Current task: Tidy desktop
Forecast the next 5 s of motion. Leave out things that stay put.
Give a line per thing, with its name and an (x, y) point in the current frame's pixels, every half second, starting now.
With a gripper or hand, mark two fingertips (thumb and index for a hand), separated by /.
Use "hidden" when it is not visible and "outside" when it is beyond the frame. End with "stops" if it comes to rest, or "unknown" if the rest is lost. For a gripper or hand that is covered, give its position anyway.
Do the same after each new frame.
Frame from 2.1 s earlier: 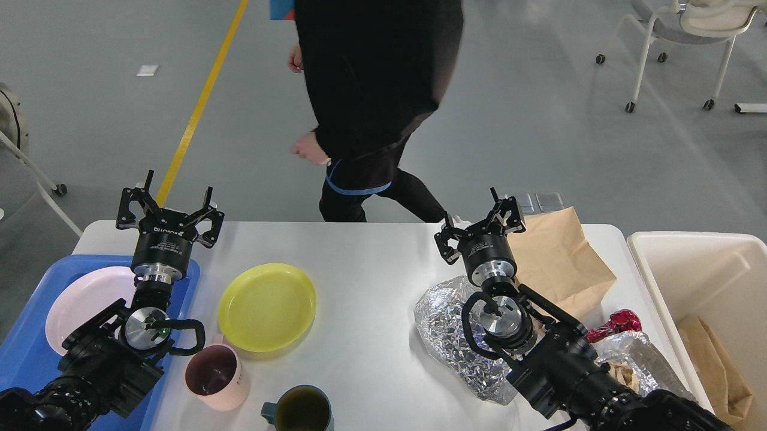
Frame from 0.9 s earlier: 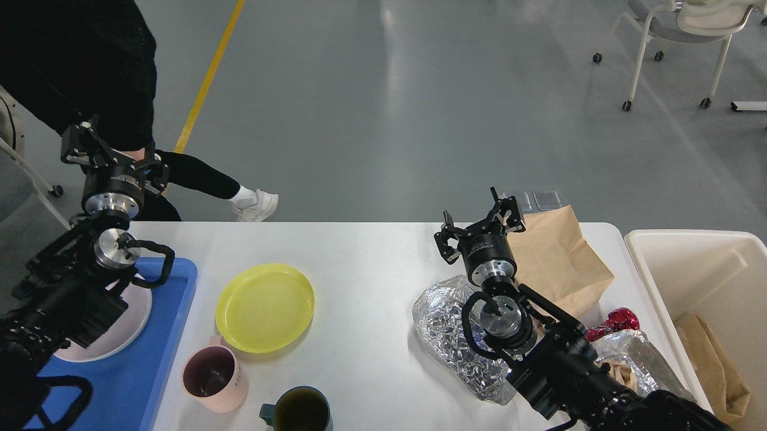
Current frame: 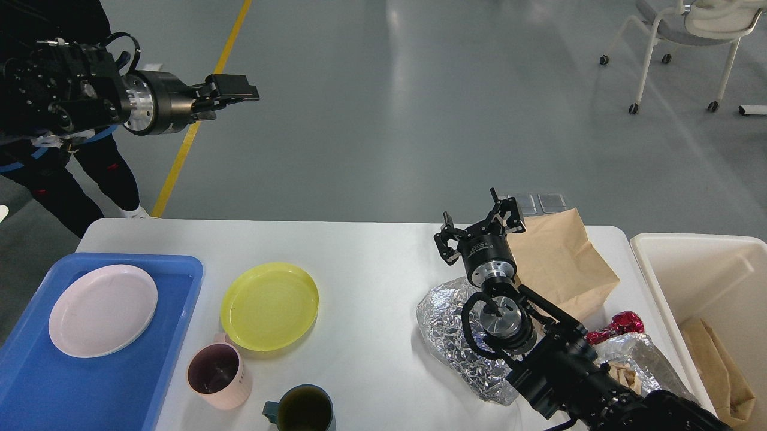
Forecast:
pink mug: (217, 376) (217, 376) (217, 376) (217, 376) (217, 376) (217, 376) (217, 376) (217, 376) (217, 376) (210, 378) (179, 371)
hand on the right: outside outside outside outside outside outside outside (69, 105)/(79, 110) (72, 105)/(81, 110) (78, 103)/(87, 109) (92, 96)/(98, 102)
robot's left gripper: (261, 87)/(220, 105) (378, 159)/(331, 168) (377, 158)/(328, 166) (361, 143)/(311, 155) (333, 254)/(280, 268) (267, 325)/(213, 338) (228, 359)/(174, 359) (214, 368)/(161, 362) (209, 384)/(185, 381) (190, 377)/(190, 377) (175, 362)/(175, 362)

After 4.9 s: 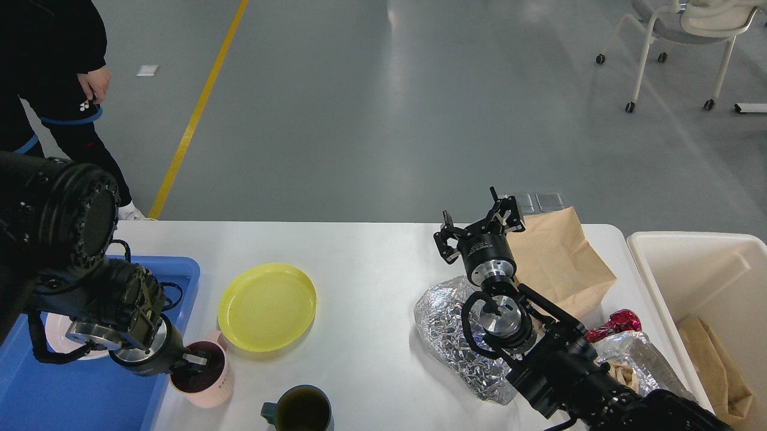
pink mug: (203, 372) (78, 368) (12, 391) (14, 404) (17, 410) stops
hand on the right: (90, 97)/(97, 103) (99, 94)/(104, 100) (94, 99)/(100, 104) (71, 107)/(79, 111) (52, 114)/(61, 118) (43, 118)/(52, 122) (34, 122)/(43, 127) outside outside outside (73, 94)/(81, 100)
robot's left gripper: (184, 369)/(184, 369) (59, 349)/(59, 349) outside outside outside outside (167, 148)/(108, 163) (320, 252)/(266, 253) (312, 353)/(257, 342) (302, 381)/(250, 369) (307, 395)/(255, 383)

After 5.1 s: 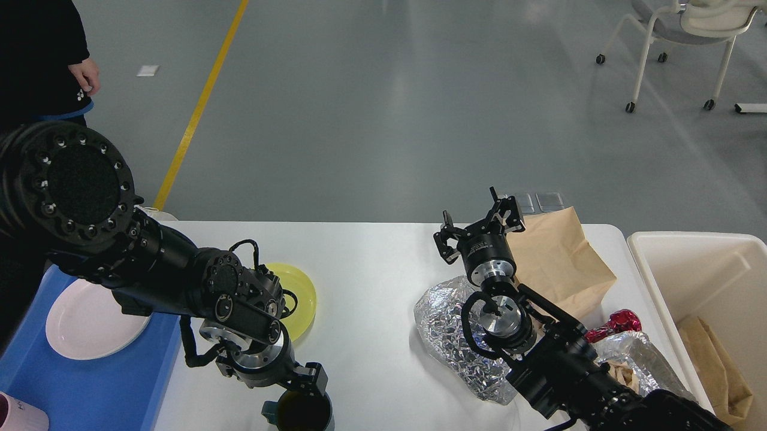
dark green mug: (301, 411) (301, 411) (303, 411) (275, 369) (204, 323) (103, 321) (82, 384) (79, 405) stops
hand on the left: outside outside outside outside (144, 108)/(136, 116) (134, 95)/(126, 101) (127, 73)/(120, 81) (127, 55)/(120, 63) (118, 53)/(115, 61) (111, 52)/(111, 59) (147, 72)/(144, 81)
hand on the right: (85, 89)/(91, 96) (97, 79)/(102, 85) (103, 93)/(109, 98) outside outside outside outside outside outside (224, 39)/(230, 46) (229, 20)/(234, 26)
robot's left gripper: (309, 392)/(258, 381) (315, 401)/(273, 391) (296, 396)/(295, 396) (288, 395)/(288, 395) (175, 283)/(175, 283) (76, 314)/(76, 314) (55, 397)/(55, 397) (60, 414)/(50, 415) (83, 402)/(13, 414) (84, 303)/(9, 320) (175, 277)/(119, 290)

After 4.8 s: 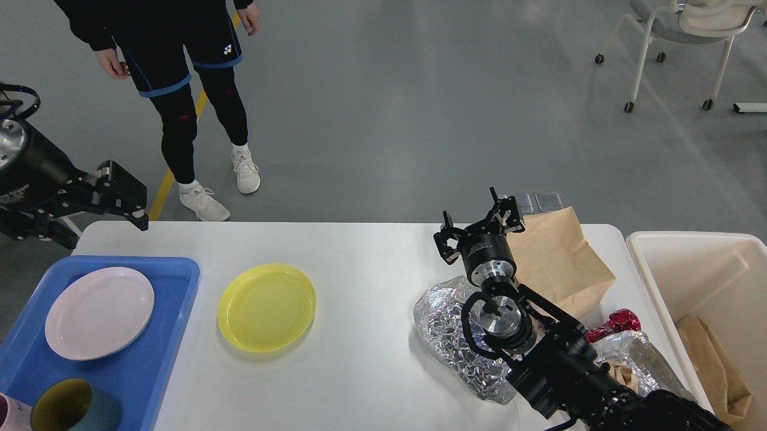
yellow plate: (267, 308) (267, 308) (267, 308) (267, 308) (267, 308) (266, 310) (264, 313) (254, 298) (227, 258) (139, 245) (96, 286)
hand on the left: (125, 69)/(123, 78) (185, 76)/(179, 87) (183, 32)/(176, 42) (188, 35)/(182, 44) outside outside outside outside outside outside outside
hand on the right: (247, 28)/(252, 35) (199, 8)/(202, 12) outside outside outside outside outside outside outside outside outside
robot's left gripper: (146, 223)/(83, 239) (192, 320)/(141, 337) (228, 325)/(186, 350) (218, 322)/(184, 344) (224, 322)/(196, 340) (223, 329)/(211, 337) (218, 336)/(218, 336) (218, 328)/(218, 328) (172, 256)/(172, 256) (68, 261)/(68, 261) (21, 309)/(20, 309)

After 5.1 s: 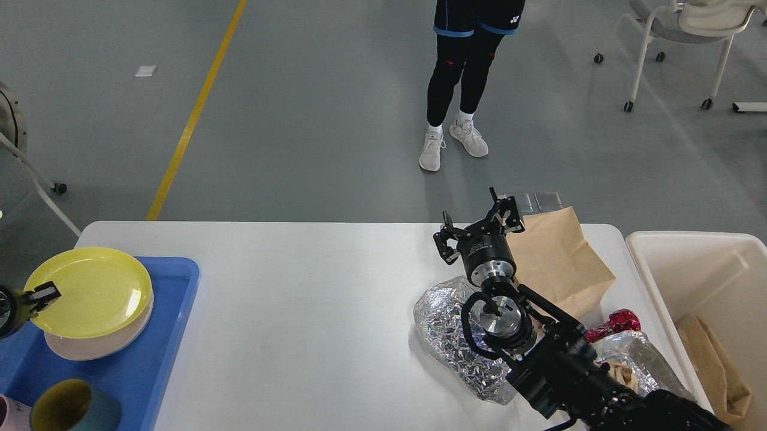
yellow plate: (89, 292) (102, 305) (107, 308) stops
robot's left gripper: (26, 309)/(25, 309) (64, 309)/(11, 339) (79, 302)/(26, 334) (143, 160)/(120, 204) (214, 85)/(225, 138) (175, 96)/(218, 130) (160, 120)/(206, 149) (193, 166)/(239, 189) stops
robot's right gripper: (488, 187)/(446, 210) (488, 187)/(446, 209) (488, 187)/(446, 209) (488, 187)/(446, 209) (488, 188)/(446, 210) (489, 188)/(447, 210) (488, 188)/(446, 210) (488, 188)/(446, 210) (489, 188)/(447, 210) (516, 136)/(474, 162) outside/(585, 47)

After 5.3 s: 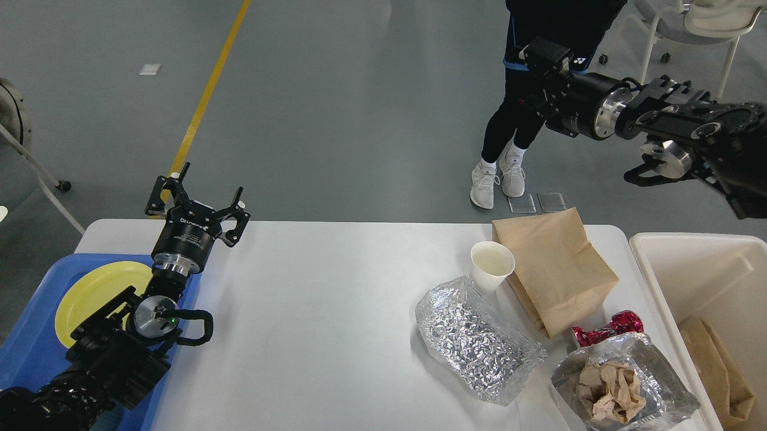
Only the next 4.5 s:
brown paper bag: (554, 269) (554, 269) (554, 269) (554, 269) (554, 269) (554, 269) (546, 272) (558, 236) (545, 253) (619, 255)
hand on the right: outside outside outside (580, 2)/(585, 7) (606, 14)/(612, 21) (655, 43)/(656, 50) (717, 58)/(717, 65) outside outside outside
robot's right gripper: (507, 55)/(524, 96) (461, 234)/(517, 242) (464, 265)/(524, 277) (489, 285)/(545, 303) (590, 272)/(634, 303) (580, 270)/(603, 302) (573, 287)/(573, 287) (591, 258)/(591, 258) (589, 160)/(589, 160) (614, 219)/(614, 219)

